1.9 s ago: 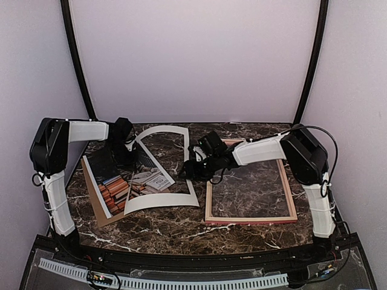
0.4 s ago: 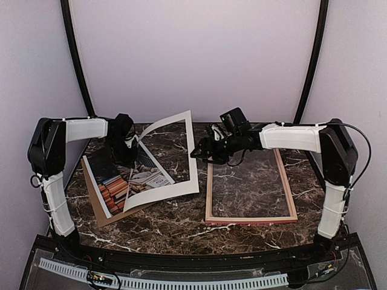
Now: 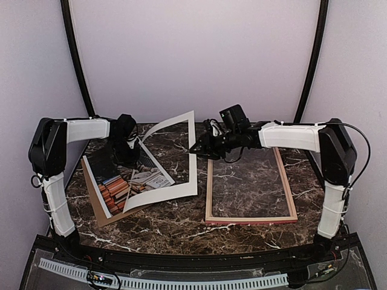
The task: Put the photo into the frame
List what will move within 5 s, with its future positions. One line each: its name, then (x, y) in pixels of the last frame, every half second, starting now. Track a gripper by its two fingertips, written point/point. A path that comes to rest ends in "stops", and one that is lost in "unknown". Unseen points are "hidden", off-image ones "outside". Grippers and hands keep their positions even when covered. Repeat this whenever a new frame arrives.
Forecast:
white mat border: (163, 163) (167, 163) (207, 167) (243, 176) (250, 178) (249, 176) (249, 178) stops
robot's left gripper: (135, 168)/(137, 168) (136, 168)/(138, 168) (140, 142)/(152, 140) (143, 141)/(156, 138) (144, 145)/(157, 142) (143, 146)/(156, 143) (135, 139)/(151, 136) (128, 135)/(147, 132) (121, 132)/(142, 129) (100, 138)/(121, 130) (84, 164)/(102, 151)
robot's right gripper: (190, 152)/(197, 156) (193, 153)/(193, 153) (234, 154)/(235, 154) (281, 171)/(282, 171) (283, 172)/(283, 172) (278, 168)/(278, 168) (275, 170)/(279, 171) (274, 171)/(282, 173) (276, 163)/(291, 166) (275, 139)/(295, 145) (276, 133)/(293, 141)

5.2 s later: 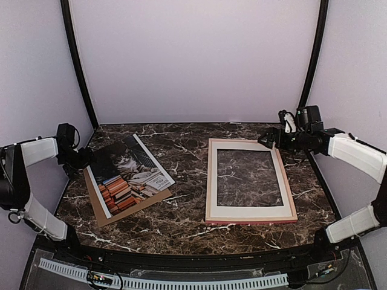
cat and books photo: (126, 174) (131, 172) (137, 170) (142, 170) (147, 170) (152, 169) (152, 169) (155, 165) (162, 162) (167, 161) (171, 158)
brown backing board: (122, 181) (127, 179) (132, 178) (137, 177) (142, 176) (147, 175) stops
robot's left gripper: (80, 174)/(97, 161) (84, 178)/(100, 167) (97, 167)/(112, 162) (112, 163)/(129, 161) (114, 164)/(133, 159) (116, 178)/(134, 171) (118, 179)/(134, 171) (127, 165)/(144, 162) (156, 155)/(176, 167) (176, 157)/(189, 173) (180, 162)/(181, 164)
robot's right gripper: (258, 140)/(275, 145) (204, 158)/(222, 156) (188, 168)/(205, 165) (186, 177)/(202, 177) (185, 179)/(199, 181) (183, 180)/(196, 183) (184, 183)/(190, 186) (188, 183)/(188, 183) (189, 156)/(190, 157) (192, 151)/(192, 151) (193, 151)/(194, 152)

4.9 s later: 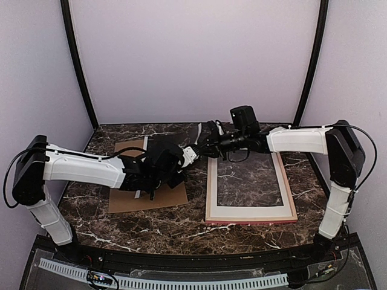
cat and books photo: (169, 161) (187, 140) (207, 128) (221, 139) (210, 170) (205, 169) (204, 169) (204, 169) (203, 169) (206, 169) (214, 170)
robot's left gripper: (179, 161)/(182, 165) (185, 150)/(185, 151) (209, 97)/(209, 97) (183, 130)/(183, 130) (173, 164)/(174, 164) (166, 168)/(166, 168) (168, 164)/(168, 164) (170, 163)/(170, 162) (168, 168)/(168, 167) (168, 174)/(168, 173) (170, 179)/(172, 173)
robot's right gripper: (193, 151)/(194, 152) (208, 136)/(214, 145) (260, 101)/(269, 113) (265, 123)/(275, 135) (244, 166)/(255, 176) (226, 183)/(238, 193) (220, 190)/(230, 201) (218, 189)/(226, 201) (220, 185)/(225, 195) (226, 178)/(228, 183) (235, 174)/(236, 174)

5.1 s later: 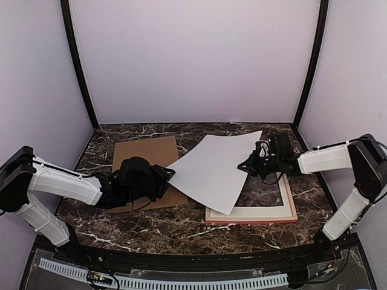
cat and books photo: (216, 170) (239, 170) (247, 175) (249, 175) (249, 176) (249, 176) (249, 177) stops
robot's left gripper: (169, 183)/(174, 171) (162, 185)/(174, 171) (168, 175)/(182, 166) (170, 172)/(185, 164) (170, 173)/(186, 165) (170, 173)/(186, 166) (170, 174)/(187, 167) (170, 171)/(186, 165) (163, 170)/(181, 165) (142, 157)/(160, 152) (112, 151)/(128, 144)
robot's right gripper: (239, 167)/(239, 167) (263, 160)/(264, 160) (267, 163)/(268, 163) (271, 162)/(272, 162) (269, 164)/(269, 164) (268, 165)/(270, 165) (266, 165)/(274, 166) (267, 165)/(279, 166) (271, 165)/(284, 165) (277, 163)/(289, 163) (280, 168)/(286, 168)

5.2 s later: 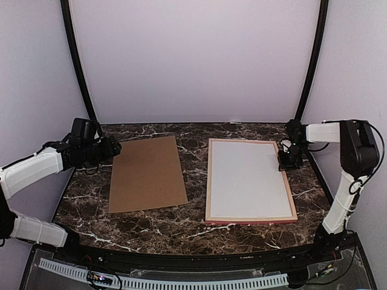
brown backing board: (148, 175) (148, 175) (148, 175) (148, 175) (149, 173) (151, 170) (153, 167) (150, 161) (146, 162) (144, 163) (135, 159)
robot's left gripper: (104, 154)/(120, 146) (93, 166)/(107, 156) (98, 175)/(114, 165) (103, 175)/(120, 165) (108, 175)/(122, 166) (114, 175)/(125, 165) (118, 161)/(125, 151) (117, 142)/(121, 133) (116, 145)/(120, 138) (119, 144)/(121, 143) (114, 137)/(115, 136)
robot's right gripper: (280, 169)/(286, 169) (277, 169)/(284, 169) (247, 155)/(261, 153) (187, 170)/(202, 167) (175, 175)/(190, 175) (172, 174)/(186, 176) (177, 173)/(191, 175) (174, 178)/(186, 180) (171, 183)/(181, 185) (170, 184)/(179, 187) (173, 184)/(183, 186)

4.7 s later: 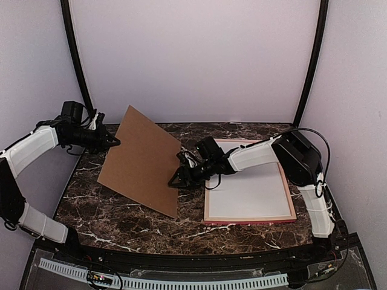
brown backing board: (143, 163) (128, 158) (124, 163) (141, 167) (153, 167) (166, 164) (182, 163) (201, 163) (205, 172) (201, 186) (196, 190)
robot's left gripper: (119, 143)/(120, 143) (108, 133)/(108, 132) (106, 134)/(108, 133) (117, 140)/(121, 137) (130, 140)/(133, 134) (147, 137)/(152, 128) (178, 132)/(185, 123) (197, 134)/(205, 126) (197, 135)/(206, 127) (181, 163)/(193, 158) (145, 195)/(160, 191)
robot's right gripper: (169, 185)/(179, 188) (178, 174)/(188, 176) (183, 175)/(193, 177) (179, 180)/(190, 182) (175, 185)/(186, 189) (181, 181)/(190, 186) (193, 168)/(201, 175) (219, 126)/(226, 136) (221, 133)/(227, 142) (222, 151)/(226, 156) (218, 155)/(221, 159)

